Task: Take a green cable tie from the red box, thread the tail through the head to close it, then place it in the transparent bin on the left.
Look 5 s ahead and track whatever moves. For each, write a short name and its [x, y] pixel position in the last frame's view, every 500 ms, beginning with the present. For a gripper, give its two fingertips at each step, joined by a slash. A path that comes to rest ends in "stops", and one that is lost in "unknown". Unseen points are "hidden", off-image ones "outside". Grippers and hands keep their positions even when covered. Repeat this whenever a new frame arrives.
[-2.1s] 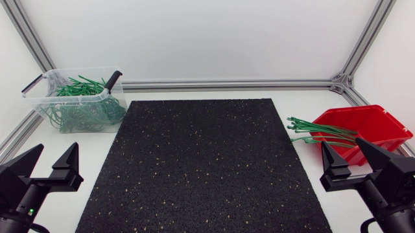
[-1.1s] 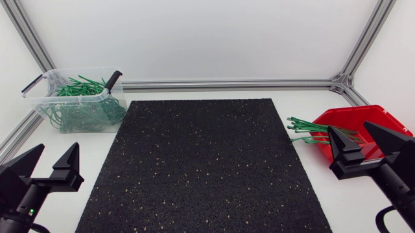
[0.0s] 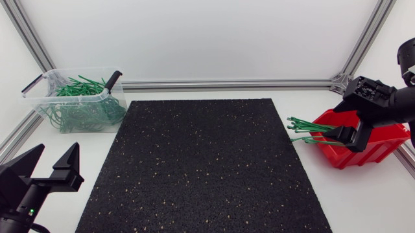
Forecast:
green cable tie: [324, 139] [324, 139] [324, 139] [332, 147] [338, 152] stops
robot's right gripper: [320, 137]/[333, 111] [322, 153]/[324, 134] [321, 154]/[323, 140] [323, 166]/[323, 152] [324, 165]/[324, 152] [318, 166]/[319, 157] [321, 159]/[322, 155] [320, 158]/[320, 158] [321, 160]/[322, 152] [318, 162]/[319, 149] [316, 158]/[317, 153]

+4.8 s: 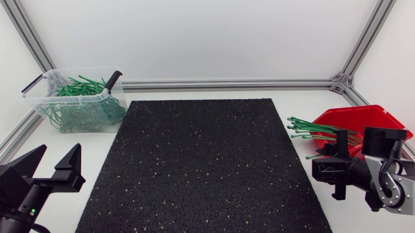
green cable tie: [337, 153] [338, 153] [354, 136] [353, 131] [320, 170] [262, 179] [230, 181] [231, 177] [226, 174] [221, 173] [214, 173]
robot's left gripper: [47, 146]/[83, 145] [48, 146]/[84, 145] [48, 146]/[84, 145] [49, 147]/[85, 146] [54, 148]/[89, 147] [59, 145]/[93, 147] [77, 129]/[105, 132] [121, 111]/[133, 116] [154, 115]/[156, 120] [185, 117]/[188, 124] [193, 122]/[197, 127]
robot's right gripper: [316, 163]/[316, 151] [318, 157]/[318, 156] [325, 130]/[325, 130] [323, 107]/[323, 107] [280, 134]/[280, 134] [230, 144]/[230, 144] [204, 149]/[204, 148] [209, 139]/[209, 139] [205, 137]/[205, 137] [201, 125]/[201, 125] [194, 128]/[194, 128]

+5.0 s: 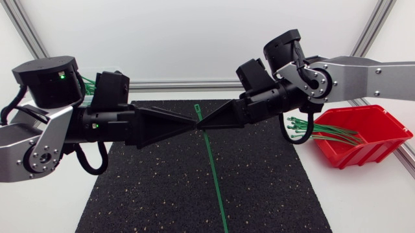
green cable tie: [214, 173] [211, 173] [211, 173] [205, 173] [199, 173] [189, 170] [175, 166] [166, 164] [164, 166] [164, 168] [165, 169]
robot's left gripper: [193, 122]/[197, 127] [196, 121]/[200, 123] [198, 119]/[199, 120] [199, 118]/[199, 118] [198, 118]/[198, 118] [189, 114]/[189, 114] [170, 97]/[170, 97] [167, 103]/[167, 103] [166, 102]/[166, 102] [167, 108]/[167, 108] [168, 111]/[168, 111]
robot's right gripper: [194, 128]/[194, 128] [191, 131]/[191, 131] [191, 131]/[191, 131] [190, 132]/[190, 132] [186, 133]/[186, 133] [195, 131]/[198, 124] [213, 139]/[225, 117] [219, 127]/[229, 98] [198, 125]/[197, 89] [176, 179]/[160, 156] [169, 221]/[157, 213]

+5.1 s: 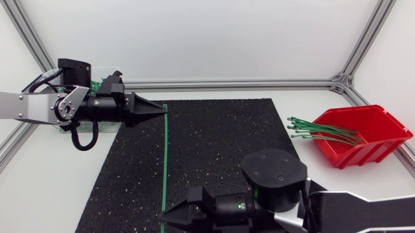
green cable tie: [165, 170] [167, 171] [171, 173] [181, 175] [185, 183] [188, 191] [193, 189] [190, 179] [188, 172] stops
robot's left gripper: [168, 112]/[168, 112] [170, 114]/[171, 114] [169, 119]/[169, 119] [172, 124]/[172, 124] [175, 126]/[175, 126] [179, 139]/[179, 139] [185, 139]/[185, 140] [184, 136]/[184, 136] [180, 133]/[180, 133] stops
robot's right gripper: [167, 222]/[157, 216] [164, 231]/[160, 229] outside [171, 217]/[171, 217] [176, 226]/[176, 226] [183, 215]/[183, 215] [181, 184]/[181, 184] [172, 146]/[172, 146] [175, 139]/[175, 139] [172, 143]/[172, 143] [171, 146]/[171, 146]

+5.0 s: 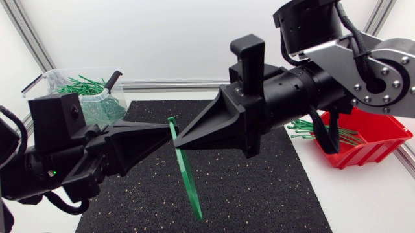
green cable tie: [187, 170] [186, 170] [185, 169] [185, 168] [187, 170] [188, 171] [189, 174] [191, 179] [193, 186] [195, 192] [196, 188]
robot's left gripper: [179, 130]/[179, 130] [177, 129]/[177, 129] [176, 128]/[176, 128] [176, 128]/[176, 128] [179, 132]/[179, 132] [178, 130]/[178, 130] [180, 131]/[180, 131] [182, 139]/[182, 139] [190, 149]/[190, 150] [191, 159]/[191, 159] [189, 155]/[189, 155]
robot's right gripper: [171, 146]/[171, 146] [172, 145]/[172, 145] [172, 144]/[172, 144] [171, 146]/[171, 146] [172, 147]/[172, 147] [173, 148]/[173, 148] [174, 149]/[174, 149] [175, 149]/[175, 149] [176, 147]/[176, 147] [184, 135]/[187, 144] [193, 118]/[196, 128]

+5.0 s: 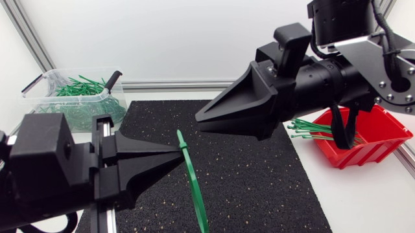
green cable tie: [196, 188] [196, 186] [195, 183] [198, 186] [165, 139] [86, 70] [73, 69] [76, 84] stops
robot's left gripper: [189, 155]/[189, 155] [193, 162]/[193, 162] [192, 160]/[192, 160] [199, 177]/[199, 178] [162, 129]/[163, 129] [82, 64]/[83, 64] [46, 52]/[46, 52] [32, 67]/[62, 64] [25, 91]/[62, 88] [26, 119]/[66, 119] [39, 136]/[77, 137]
robot's right gripper: [193, 118]/[196, 128] [178, 143]/[182, 149] [179, 148]/[180, 148] [175, 139]/[175, 139] [190, 133]/[200, 139] [211, 130]/[231, 129] [231, 127]/[253, 119] [259, 122]/[282, 112] [299, 126]/[329, 115] [317, 133]/[354, 123] [322, 139]/[361, 134]

